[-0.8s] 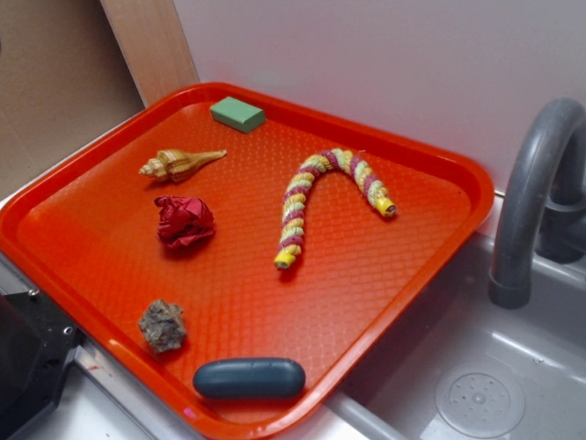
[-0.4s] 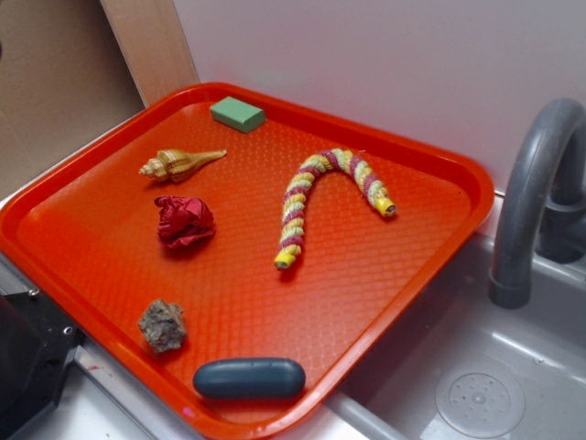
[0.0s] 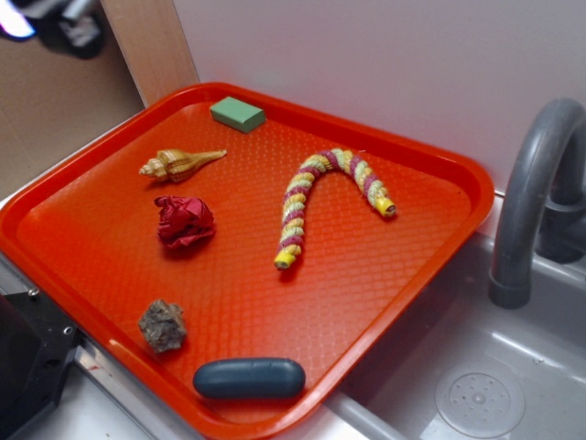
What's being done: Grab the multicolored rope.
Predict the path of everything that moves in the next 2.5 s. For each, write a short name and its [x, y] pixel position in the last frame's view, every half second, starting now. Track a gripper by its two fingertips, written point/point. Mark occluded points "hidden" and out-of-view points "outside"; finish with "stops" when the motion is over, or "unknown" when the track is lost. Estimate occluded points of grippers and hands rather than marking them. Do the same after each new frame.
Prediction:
multicolored rope: [324, 194] [324, 194] [319, 194] [307, 193] [294, 192] [284, 191]
black robot gripper: [20, 38]/[60, 51] [141, 82]/[184, 94] [217, 118]/[257, 129] [224, 143]/[255, 152] [231, 167]/[253, 176] [236, 187]/[252, 195]

